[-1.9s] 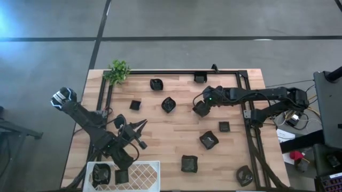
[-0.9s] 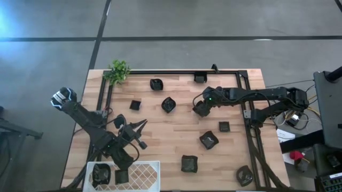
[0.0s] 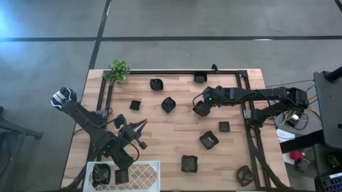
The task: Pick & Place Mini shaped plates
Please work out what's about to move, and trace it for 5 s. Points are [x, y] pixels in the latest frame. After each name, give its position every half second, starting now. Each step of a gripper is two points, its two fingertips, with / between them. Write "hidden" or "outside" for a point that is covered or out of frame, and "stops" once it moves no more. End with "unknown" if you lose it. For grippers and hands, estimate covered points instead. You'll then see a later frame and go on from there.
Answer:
black flared square dish: [201, 109] [201, 109] [201, 109] [201, 109] [201, 109] [201, 109] [201, 109] [204, 106] [200, 106] [195, 100] [188, 99]
robot's left gripper: [146, 120]/[147, 121] [147, 121]/[147, 121] [147, 121]/[147, 121] [147, 121]/[147, 121] [147, 121]/[147, 121] [147, 121]/[147, 121] [147, 121]/[147, 122] [147, 121]/[147, 122] [147, 121]/[147, 122] [147, 118]/[148, 119] [153, 116]/[155, 119]
robot's right gripper: [204, 101]/[204, 101] [204, 102]/[204, 102] [203, 104]/[204, 103] [207, 105]/[210, 102] [206, 105]/[209, 102] [205, 106]/[208, 103] [206, 107]/[209, 104] [205, 107]/[207, 106] [205, 103]/[205, 103] [199, 95]/[199, 95] [190, 94]/[190, 94]

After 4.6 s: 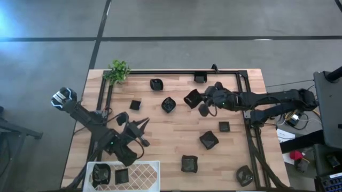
black flared square dish: [193, 99] [186, 99] [179, 100] [174, 100] [173, 100] [173, 100] [173, 100] [168, 108] [163, 117] [154, 139] [146, 163]
robot's left gripper: [149, 118]/[149, 119] [155, 114]/[157, 118] [162, 103]/[164, 106] [163, 99]/[165, 102] [164, 96]/[167, 99] [166, 95]/[167, 97] [167, 96]/[167, 96] [167, 96]/[167, 96] [160, 109]/[160, 109] [149, 140]/[149, 140] [144, 159]/[144, 159]
robot's right gripper: [198, 95]/[198, 95] [188, 94]/[188, 94] [179, 95]/[179, 95] [178, 94]/[178, 94] [178, 94]/[178, 94] [178, 94]/[178, 94] [178, 95]/[178, 93] [178, 103]/[180, 96] [192, 105]/[194, 98] [198, 120]/[197, 113] [198, 122]/[197, 115]

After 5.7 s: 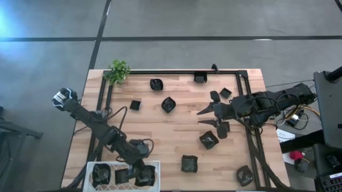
robot's left gripper: [144, 168]/[144, 168] [143, 169]/[143, 169] [142, 169]/[142, 171] [143, 164]/[142, 167] [148, 126]/[148, 129] [141, 106]/[143, 108] [141, 103]/[143, 104] [139, 103]/[142, 104] [138, 104]/[140, 105] stops

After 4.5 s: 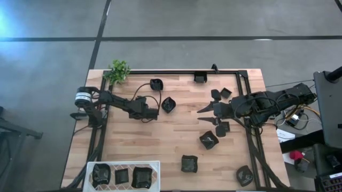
small black square dish: hidden hidden hidden hidden hidden hidden [121, 163] [121, 169] [121, 174] stops
robot's left gripper: [137, 104]/[140, 105] [138, 105]/[138, 105] [137, 104]/[137, 104] [138, 117]/[138, 117] [129, 141]/[129, 141] [120, 163]/[120, 163] [117, 170]/[117, 170] [118, 179]/[118, 179] [120, 178]/[120, 178] stops

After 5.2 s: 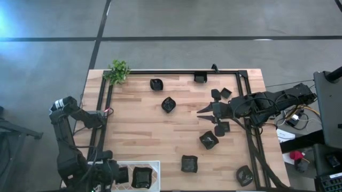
robot's left gripper: [120, 175]/[120, 177] [120, 174]/[120, 178] [131, 148]/[132, 151] [142, 126]/[144, 129] [144, 121]/[146, 123] stops
robot's right gripper: [197, 116]/[197, 113] [197, 116]/[197, 114] [197, 116]/[197, 114] [200, 118]/[200, 115] [210, 119]/[211, 117] [213, 121]/[215, 119] [214, 129]/[216, 126] [212, 132]/[215, 130] [211, 133]/[213, 131] stops

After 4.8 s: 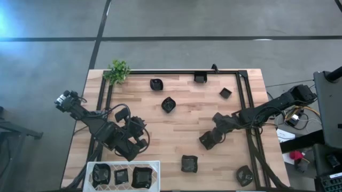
black flared square dish: [209, 140] [209, 140] [208, 140] [208, 140] [205, 138] [194, 123] [191, 114] [183, 112] [178, 111] stops
robot's left gripper: [144, 121]/[146, 123] [144, 121]/[146, 123] [144, 121]/[146, 124] [145, 121]/[146, 124] [145, 121]/[147, 124] [157, 128]/[157, 131] [166, 120]/[167, 123] [172, 114]/[174, 118] [171, 110]/[172, 113] [169, 106]/[171, 108] [171, 106]/[172, 108]
robot's right gripper: [211, 134]/[213, 131] [210, 134]/[212, 132] [210, 133]/[212, 131] [208, 134]/[209, 133] [202, 131]/[202, 131] [194, 114]/[194, 114] [193, 105]/[193, 105] [185, 104]/[186, 104] [180, 102]/[180, 102] stops

